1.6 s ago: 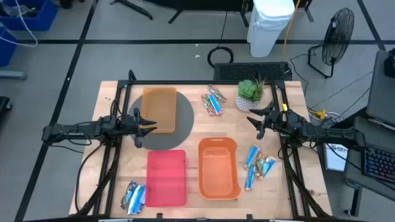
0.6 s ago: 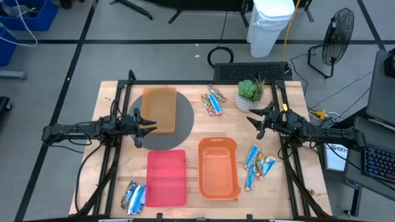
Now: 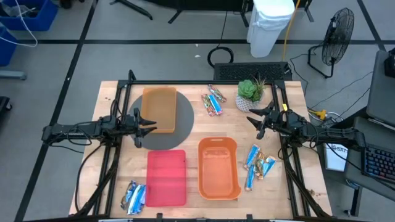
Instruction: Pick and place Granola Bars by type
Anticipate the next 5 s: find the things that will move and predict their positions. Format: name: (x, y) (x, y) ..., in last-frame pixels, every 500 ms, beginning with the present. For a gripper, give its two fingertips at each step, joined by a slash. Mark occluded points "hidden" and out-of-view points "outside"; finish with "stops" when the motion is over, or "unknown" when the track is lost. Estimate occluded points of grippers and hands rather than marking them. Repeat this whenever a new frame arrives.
robot's right gripper: (247, 117)/(249, 111) (247, 117)/(249, 111) (247, 117)/(249, 111) (247, 117)/(249, 111) (246, 120)/(248, 115) (247, 120)/(247, 118) (244, 126)/(245, 123) (255, 132)/(255, 132) (255, 147)/(256, 146) (254, 149)/(258, 144) (249, 156)/(251, 151)

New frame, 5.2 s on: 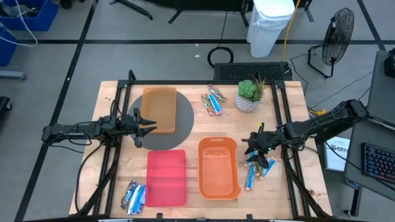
blue granola bar: (252, 156) (252, 157) (252, 157) (251, 156) (244, 154) (232, 153) (220, 152) (214, 154) (214, 156) (214, 157) (213, 159)
robot's right gripper: (246, 160)/(245, 153) (250, 158)/(248, 151) (253, 162)/(250, 156) (250, 158)/(249, 157) (245, 150)/(245, 150) (233, 152)/(233, 152) (216, 153)/(216, 153) (212, 156)/(212, 156) (213, 156)/(213, 156) (213, 157)/(213, 157) (212, 163)/(211, 160)

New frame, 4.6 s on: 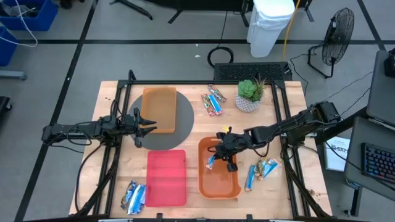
robot's right gripper: (213, 158)/(213, 158) (212, 163)/(211, 159) (230, 169)/(226, 163) (251, 168)/(250, 162) (255, 179)/(254, 173) (256, 180)/(256, 174) (257, 166)/(257, 160) (259, 165)/(258, 159) (262, 165)/(262, 160) (263, 165)/(262, 160) (262, 161)/(262, 160)

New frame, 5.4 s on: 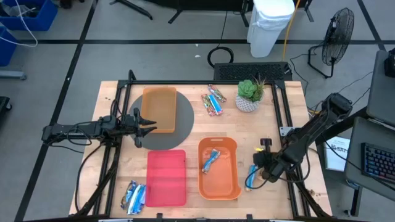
gold and green granola bar: hidden (252, 152) (238, 168) (226, 175) (226, 169) (225, 164) (221, 166) (217, 169) (214, 172) stops
robot's right gripper: (256, 157)/(256, 157) (247, 152)/(247, 152) (240, 169)/(240, 169) (228, 174)/(228, 174) (220, 163)/(220, 163) (222, 163)/(222, 163) (222, 163)/(222, 162) (221, 165)/(219, 161) (239, 177)/(236, 171) (264, 166)/(266, 162) (272, 160)/(275, 157)

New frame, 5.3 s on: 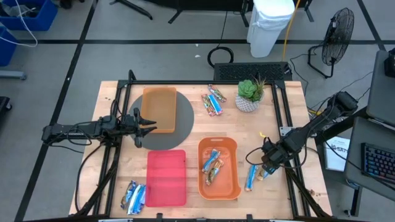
blue and gold granola bar: (267, 170) (263, 172) (258, 173) (257, 173) hidden (250, 152) stops
robot's right gripper: (274, 166)/(276, 163) (264, 166)/(266, 164) (256, 172)/(256, 168) (259, 184)/(258, 182) (253, 176)/(253, 173) (244, 156)/(244, 155) (242, 160)/(242, 155) (242, 158)/(241, 149) (244, 157)/(243, 149) (243, 154)/(243, 150) (241, 152)/(241, 152)

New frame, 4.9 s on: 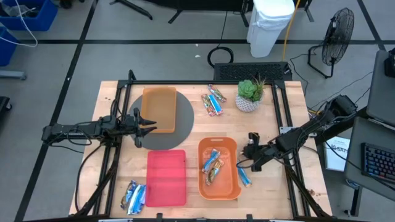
blue and gold granola bar: (248, 152) (245, 148) (240, 148) (229, 154) (220, 155) (218, 158) (220, 158) (221, 158) (218, 162) (217, 159) (217, 158)
robot's right gripper: (241, 153)/(241, 152) (239, 150)/(239, 150) (237, 151)/(237, 151) (225, 159)/(225, 159) (215, 160)/(215, 159) (215, 167)/(215, 167) (215, 163)/(215, 162) (215, 163)/(215, 163) (215, 166)/(213, 160) (232, 173)/(228, 166) (252, 175)/(253, 170)

